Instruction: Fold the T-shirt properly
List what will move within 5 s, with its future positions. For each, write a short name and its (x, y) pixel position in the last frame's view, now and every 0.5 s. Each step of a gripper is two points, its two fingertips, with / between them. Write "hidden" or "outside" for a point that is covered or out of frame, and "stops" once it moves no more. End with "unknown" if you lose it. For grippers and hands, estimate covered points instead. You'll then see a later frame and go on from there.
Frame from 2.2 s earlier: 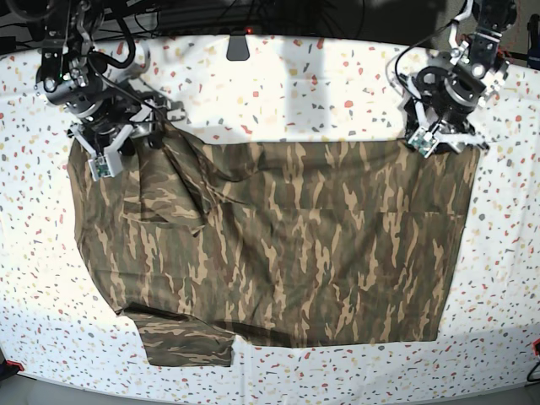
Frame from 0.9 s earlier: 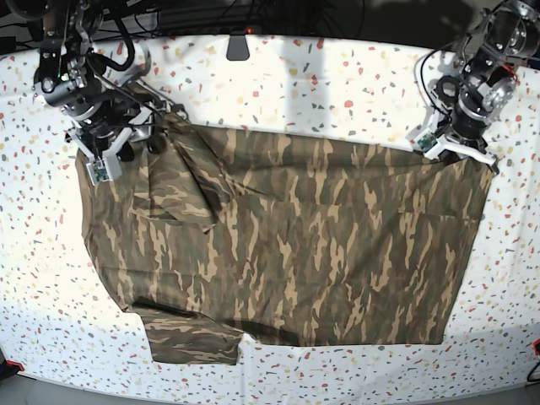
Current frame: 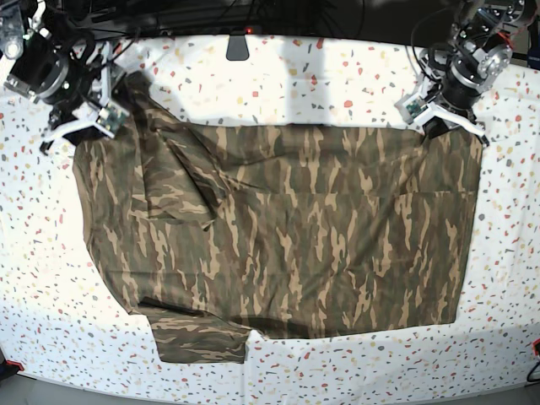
camouflage T-shirt: (268, 225) (267, 225) (266, 224) (265, 224) (265, 224) (265, 211) (268, 192) (273, 181) (273, 181) (276, 182) (278, 183)
robot's left gripper: (425, 119)/(424, 118) (419, 119)/(418, 118) (419, 119)/(418, 118) (419, 119)/(418, 118) (420, 118)/(419, 117) (427, 101)/(426, 100) (430, 66)/(429, 65) (441, 68)/(440, 67) (441, 71)/(441, 70) (471, 104)/(453, 84) (485, 101)/(466, 82)
robot's right gripper: (133, 103)/(118, 129) (140, 61)/(133, 87) (136, 87)/(130, 107) (146, 80)/(140, 99) (132, 99)/(132, 100) (129, 69)/(129, 70) (110, 51)/(109, 52) (120, 47)/(120, 48) (120, 47)/(119, 48) (125, 39)/(115, 61) (139, 50)/(127, 72)

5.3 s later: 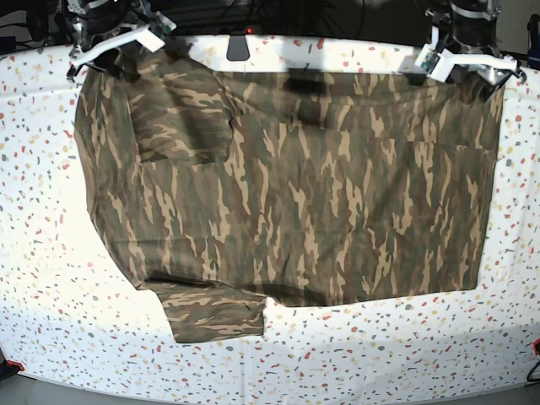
robot's left gripper: (484, 100)/(459, 81) (458, 240)/(423, 223) (479, 354)/(452, 343) (479, 281)/(456, 282) (471, 253)/(449, 253) (436, 259)/(435, 259) (446, 258)/(444, 258) (446, 259)/(444, 259) (446, 258)/(444, 258) (446, 259)/(444, 259) (443, 264)/(442, 263)
robot's right gripper: (141, 53)/(128, 76) (141, 181)/(113, 194) (158, 231)/(126, 240) (160, 222)/(128, 230) (154, 209)/(123, 216) (156, 214)/(125, 221) (134, 267)/(111, 269) (143, 272)/(121, 275) (115, 263)/(95, 263) (128, 253)/(114, 253) (117, 261)/(116, 261)

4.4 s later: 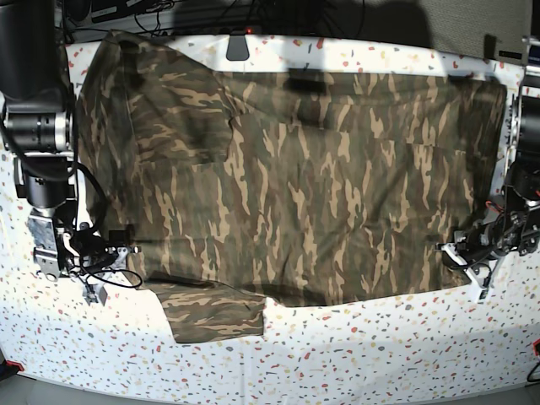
camouflage T-shirt: (279, 184) (275, 187) (272, 187) (276, 178) (278, 161) (272, 149) (268, 140) (265, 133) (262, 127) stops
robot's left gripper: (446, 259)/(444, 259) (445, 260)/(444, 260) (448, 278)/(447, 278) (465, 247)/(463, 247) (482, 225)/(481, 225) (477, 185)/(476, 184) (473, 171)/(471, 171) (472, 142)/(471, 141) (485, 133)/(462, 118) (477, 160)/(453, 146) (455, 154)/(430, 141)
robot's right gripper: (131, 255)/(112, 256) (121, 258)/(120, 258) (118, 276)/(117, 276) (137, 247)/(136, 248) (121, 219)/(120, 220) (105, 200)/(104, 201) (96, 175)/(95, 176) (94, 153)/(93, 154) (101, 140)/(78, 160) (137, 250)/(107, 262) (175, 267)/(152, 270)

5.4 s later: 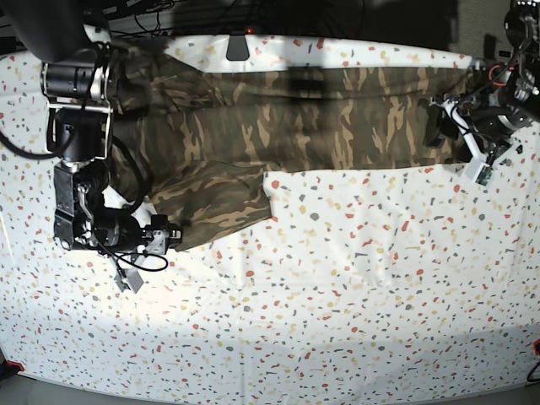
camouflage T-shirt: (262, 127) (263, 127) (266, 119) (268, 116) (264, 111) (266, 113) (267, 115) (267, 118) (262, 121) (267, 117) (267, 117)
robot's left gripper: (455, 154)/(430, 141) (455, 154)/(430, 141) (459, 159)/(434, 145) (455, 175)/(429, 160) (456, 175)/(429, 160) (456, 175)/(429, 160) (456, 176)/(429, 160) (455, 174)/(429, 158) stops
robot's right gripper: (186, 236)/(169, 239) (194, 235)/(194, 235) (217, 198)/(217, 198) (215, 95)/(214, 96) (186, 18)/(186, 18) (160, 125)/(160, 125) (130, 148)/(130, 149) (116, 150)/(115, 150) (103, 181)/(102, 181) (100, 164)/(99, 165) (115, 160)/(87, 177)

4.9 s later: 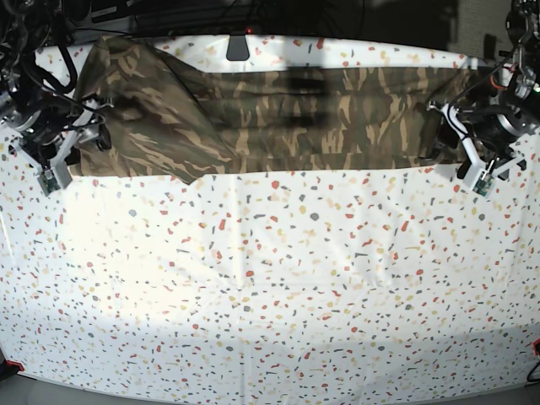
camouflage T-shirt: (267, 117) (267, 117) (269, 150) (271, 163) (272, 165) (269, 168) (256, 177) (261, 181) (268, 176) stops
robot's left gripper: (456, 171)/(430, 156) (425, 127)/(400, 115) (404, 151)/(383, 146) (425, 173)/(402, 167) (433, 130)/(408, 118) (435, 114)/(416, 107) (432, 146)/(414, 141) (454, 118)/(437, 112) (472, 108)/(454, 98) (527, 181)/(506, 177) (496, 137)/(482, 141)
robot's right gripper: (112, 154)/(86, 171) (149, 141)/(122, 160) (180, 144)/(156, 158) (174, 173)/(150, 185) (174, 173)/(149, 185) (174, 174)/(150, 186) (174, 176)/(149, 188) (165, 188)/(141, 199) (156, 205)/(131, 217) (158, 244)/(130, 260) (162, 240)/(134, 255)

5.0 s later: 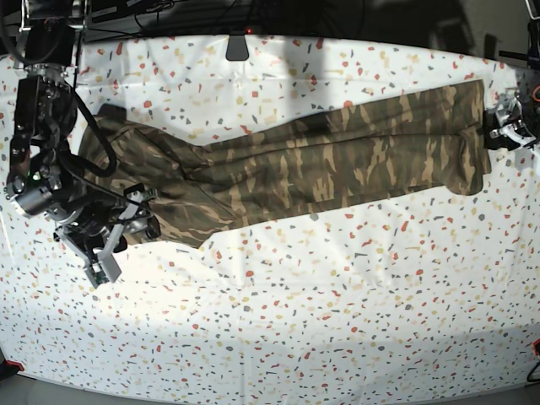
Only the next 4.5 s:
camouflage T-shirt: (270, 175) (270, 175) (263, 176) (255, 177) (248, 178) (230, 179) (221, 178) stops
robot's left gripper: (496, 137)/(482, 141) (476, 134)/(468, 139) (467, 135)/(463, 138) (460, 149)/(459, 149) (399, 173)/(398, 172) (322, 187)/(321, 187) (248, 180)/(243, 178) (253, 195)/(229, 182) (274, 189)/(250, 173) (287, 188)/(262, 174)
robot's right gripper: (162, 240)/(134, 255) (163, 236)/(135, 251) (163, 235)/(135, 251) (163, 235)/(135, 250) (156, 276)/(127, 291) (160, 289)/(131, 304) (160, 288)/(131, 303) (162, 285)/(134, 300) (58, 243)/(35, 246) (43, 198)/(31, 189)

